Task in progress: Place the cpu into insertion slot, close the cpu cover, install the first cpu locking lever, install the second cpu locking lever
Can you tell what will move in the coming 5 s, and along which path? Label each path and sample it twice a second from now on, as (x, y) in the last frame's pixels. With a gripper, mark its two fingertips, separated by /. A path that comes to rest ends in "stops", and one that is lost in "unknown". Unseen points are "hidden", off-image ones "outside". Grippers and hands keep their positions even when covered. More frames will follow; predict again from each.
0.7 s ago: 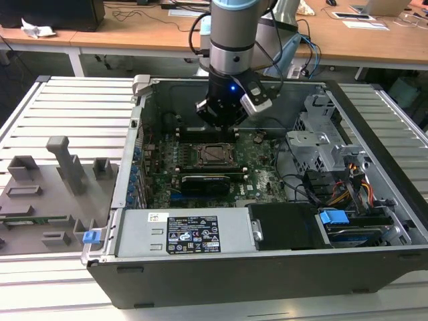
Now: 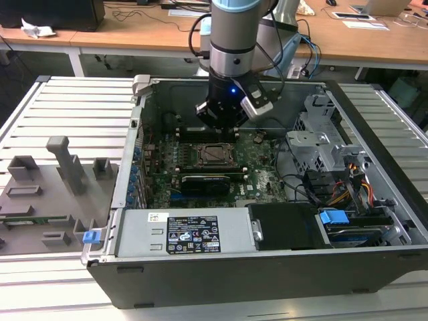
gripper: (223, 141)/(223, 141) (223, 143)/(223, 143) (224, 146)/(224, 146) (224, 146)/(224, 146) (224, 146)/(224, 146) (225, 148)/(224, 148) (224, 151)/(224, 151) (224, 154)/(224, 155) (222, 156)/(221, 156) (211, 156)/(211, 156) (204, 162)/(204, 162)

